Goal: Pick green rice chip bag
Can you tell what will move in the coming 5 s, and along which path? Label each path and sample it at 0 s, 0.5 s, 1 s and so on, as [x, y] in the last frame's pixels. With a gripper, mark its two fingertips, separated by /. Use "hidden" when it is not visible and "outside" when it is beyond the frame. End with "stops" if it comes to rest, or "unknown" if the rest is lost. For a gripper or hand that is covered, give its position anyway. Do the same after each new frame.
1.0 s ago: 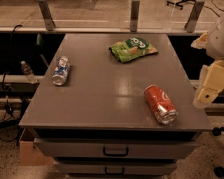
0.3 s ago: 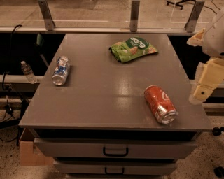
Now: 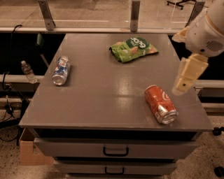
green rice chip bag: [132, 49] [132, 49] [132, 49] [132, 49] [132, 49] [132, 49] [132, 49] [131, 49] [127, 48] [127, 46] [115, 44]
robot gripper: [177, 93]/[173, 39] [151, 78]/[153, 34] [132, 67]/[140, 32] [131, 66]/[140, 31] [130, 62]/[142, 28] [130, 59]/[143, 30] [132, 59]/[146, 34] [132, 57]/[144, 39] [133, 56]/[141, 44] [135, 52]/[139, 45] [124, 44]/[128, 40]

